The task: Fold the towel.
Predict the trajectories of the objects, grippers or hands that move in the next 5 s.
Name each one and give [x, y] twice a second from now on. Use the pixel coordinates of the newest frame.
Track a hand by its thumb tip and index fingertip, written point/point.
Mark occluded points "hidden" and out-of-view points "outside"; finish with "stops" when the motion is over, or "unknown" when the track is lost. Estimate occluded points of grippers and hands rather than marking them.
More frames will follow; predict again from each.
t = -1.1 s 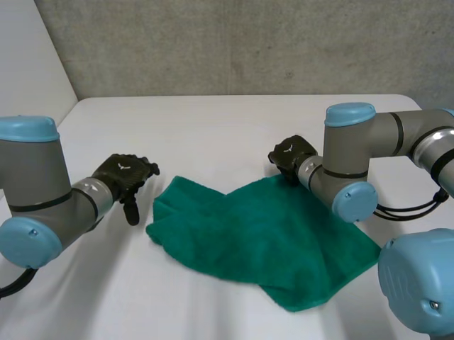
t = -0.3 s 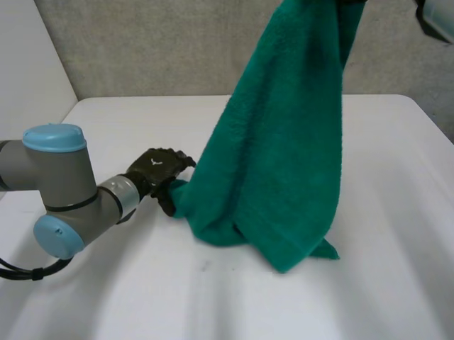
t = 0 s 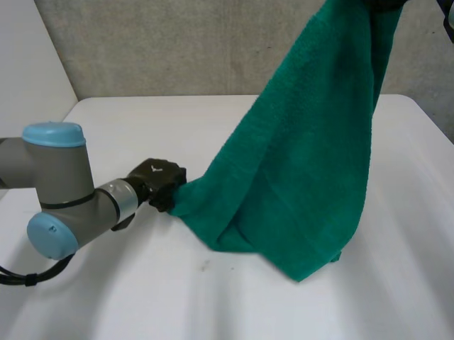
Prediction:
green towel: [298, 152] [270, 197] [249, 191] [231, 163] [233, 172] [235, 181] [236, 183] stops
left black-gloved robot hand: [167, 208]/[182, 186] [132, 174]/[141, 160] [126, 177]/[135, 160] [129, 176]/[136, 154] [128, 187]/[135, 166] [127, 199]/[134, 178] [126, 201]/[134, 180] [126, 210]/[134, 185] [127, 223]/[135, 193] [118, 243]/[135, 199] [120, 233]/[132, 199]
right black-gloved robot hand: [376, 10]/[367, 1] [368, 137]/[355, 122] [355, 182]/[341, 166] [339, 189]/[325, 170] [333, 200]/[316, 178] [326, 212]/[307, 185] [322, 211]/[309, 194] [344, 201]/[335, 189] [378, 189]/[372, 177] [384, 187]/[378, 174] [382, 189]/[376, 176]

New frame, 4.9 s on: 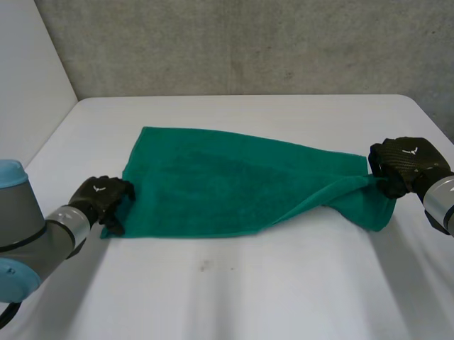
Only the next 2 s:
left black-gloved robot hand: [120, 232]/[132, 198] [119, 237]/[133, 203] [120, 234]/[131, 203] [113, 214]/[119, 196] [84, 202]/[92, 186]
right black-gloved robot hand: [382, 189]/[377, 176] [381, 190]/[375, 177] [379, 191]/[375, 178] [384, 199]/[377, 185] [399, 222]/[383, 205]

